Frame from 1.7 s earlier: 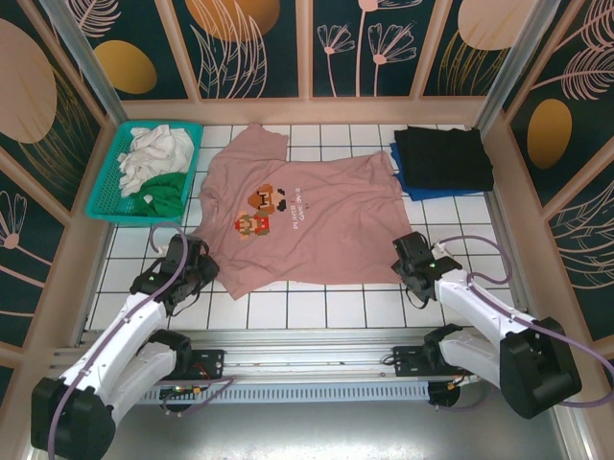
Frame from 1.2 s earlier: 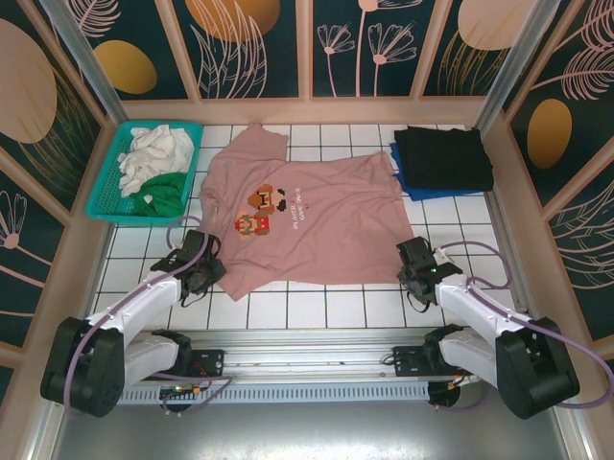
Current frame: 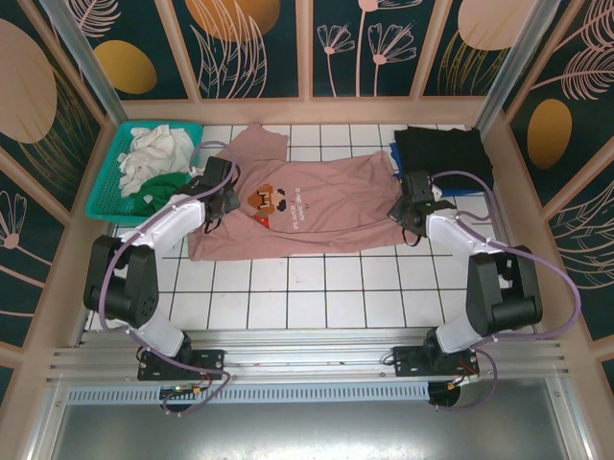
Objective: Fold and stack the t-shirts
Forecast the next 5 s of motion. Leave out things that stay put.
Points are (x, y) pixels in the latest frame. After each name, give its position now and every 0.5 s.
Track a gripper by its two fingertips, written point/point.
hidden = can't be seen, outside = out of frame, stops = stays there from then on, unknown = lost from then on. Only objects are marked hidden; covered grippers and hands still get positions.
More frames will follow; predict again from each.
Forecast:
robot's left gripper: (220, 203)/(220, 203) (209, 195)/(209, 195) (206, 197)/(217, 192) (236, 238)/(253, 232) (222, 239)/(237, 234) (243, 232)/(258, 230) (231, 229)/(249, 226) (209, 230)/(227, 224) (199, 239)/(216, 233) (202, 230)/(211, 226) (216, 213)/(235, 205)
robot's right gripper: (405, 215)/(405, 215) (405, 204)/(405, 204) (392, 191)/(405, 198) (362, 213)/(377, 219) (380, 228)/(390, 234) (393, 231)/(403, 237) (384, 226)/(394, 232) (403, 233)/(412, 241) (401, 231)/(411, 238) (408, 245)/(412, 248) (407, 219)/(413, 224)

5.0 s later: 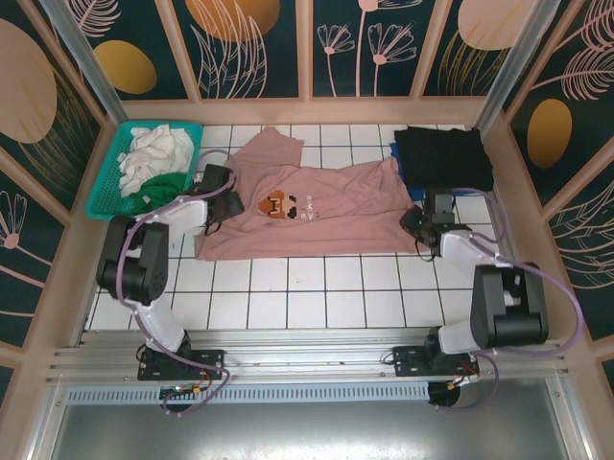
robot's left gripper: (215, 213)/(234, 206) (233, 206)/(242, 204) (239, 189)/(241, 189) (245, 177)/(252, 175) (237, 200)/(251, 197) (252, 202)/(255, 201) (250, 193)/(258, 191) (247, 204)/(258, 201) (252, 193)/(253, 192) (244, 188)/(264, 184) (214, 226)/(218, 225)
robot's right gripper: (407, 220)/(414, 224) (404, 221)/(411, 226) (407, 228)/(414, 233) (397, 246)/(406, 251) (395, 217)/(404, 222) (388, 221)/(397, 226) (387, 230)/(397, 235) stops

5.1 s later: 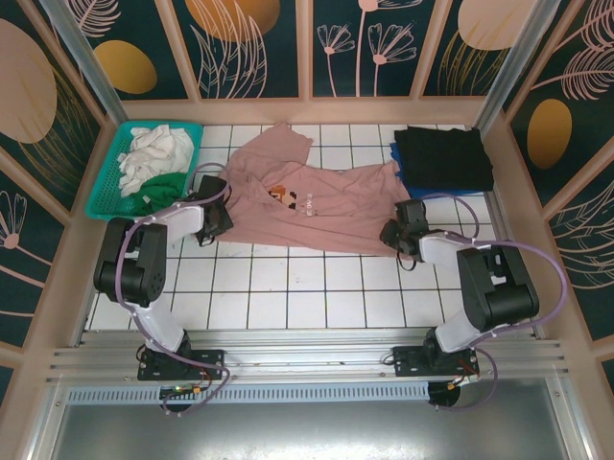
pink printed t-shirt: (310, 201) (308, 210) (308, 212) (308, 214) (308, 216) (309, 215) (309, 215) (310, 215) (310, 215) (309, 217) (307, 220)
robot's left gripper: (215, 228)/(215, 228) (199, 250)/(204, 247) (198, 254)/(207, 248) (189, 254)/(198, 246) (235, 216)/(250, 209) (257, 224)/(267, 220) (263, 214)/(264, 214) (264, 201)/(272, 198) (231, 210)/(260, 201) (211, 252)/(225, 246) (212, 241)/(234, 230)
robot's right gripper: (388, 233)/(397, 238) (400, 239)/(408, 244) (402, 241)/(410, 246) (406, 241)/(415, 247) (406, 240)/(414, 246) (404, 243)/(413, 249) (404, 242)/(413, 248) (402, 243)/(410, 248) (389, 230)/(399, 235) (404, 239)/(415, 246) (414, 230)/(426, 239)

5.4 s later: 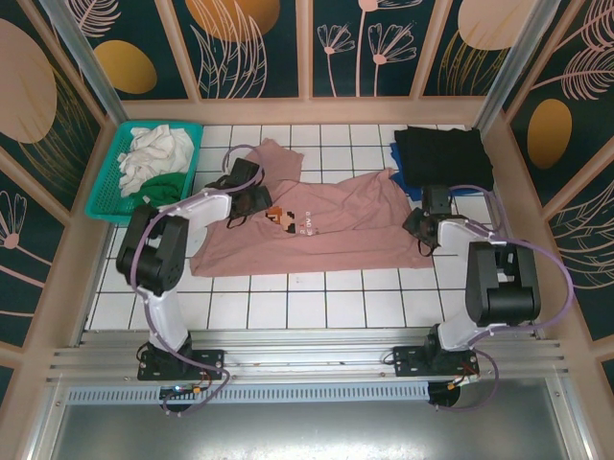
robot's left gripper: (243, 207)/(263, 200) (255, 200)/(255, 200) (248, 196)/(248, 196) (234, 202)/(234, 202) (212, 234)/(212, 234) (209, 242)/(209, 241) (220, 237)/(221, 237) (224, 234)/(224, 234) (225, 234)/(225, 234) (222, 225)/(222, 225) (209, 226)/(209, 226)
robot's right gripper: (412, 224)/(424, 232) (419, 225)/(423, 227) (424, 216)/(424, 216) (430, 227)/(430, 227) (432, 240)/(432, 240) (428, 243)/(428, 244) (391, 280)/(403, 288) (399, 263)/(410, 269) (395, 261)/(397, 262) (405, 244)/(405, 244) (413, 242)/(427, 250)

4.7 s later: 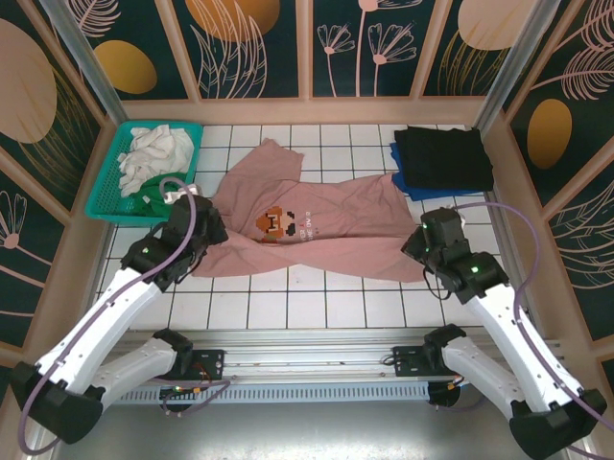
robot's left gripper: (213, 219)/(213, 219) (210, 240)/(210, 240) (214, 240)/(214, 240) (216, 238)/(216, 238) (216, 238)/(216, 238) (217, 237)/(217, 237) (217, 235)/(218, 235) (202, 224)/(202, 224) (207, 241)/(207, 241) (230, 233)/(230, 233) (241, 215)/(241, 215)
robot's right gripper: (416, 240)/(416, 240) (405, 258)/(419, 266) (390, 288)/(403, 295) (394, 283)/(398, 286) (395, 278)/(403, 284) (399, 288)/(399, 288) (403, 264)/(403, 264) (433, 243)/(433, 243) (428, 253)/(428, 254) (444, 242)/(444, 242) (426, 240)/(426, 240)

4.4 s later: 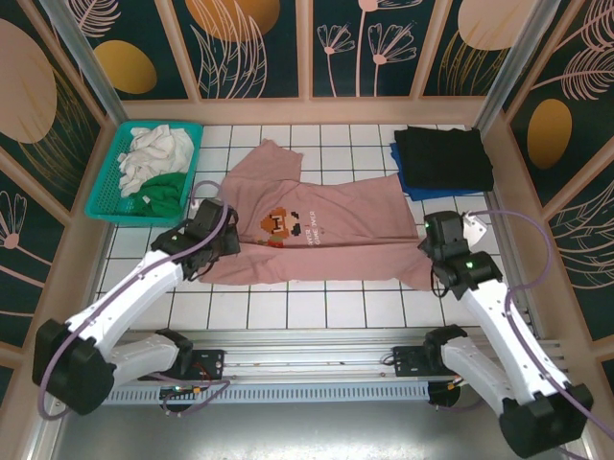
pink printed t-shirt: (310, 228) (309, 228) (308, 228) (306, 228) (303, 228) (299, 228) (299, 225) (302, 209) (300, 189) (302, 209) (298, 218)
robot's left gripper: (226, 237)/(226, 237) (237, 216)/(237, 216) (226, 215)/(253, 213) (211, 271)/(233, 264) (208, 260)/(208, 260) (201, 254)/(216, 247) (232, 224)/(243, 221) (246, 174)/(246, 174) (240, 145)/(240, 145) (214, 254)/(214, 254) (207, 273)/(217, 267)
robot's right gripper: (443, 243)/(443, 243) (429, 235)/(429, 235) (426, 234)/(432, 238) (391, 268)/(403, 274) (413, 259)/(427, 270) (407, 251)/(418, 260) (409, 244)/(409, 244) (403, 202)/(403, 202) (397, 164)/(397, 164) (405, 253)/(405, 253) (398, 242)/(408, 249)

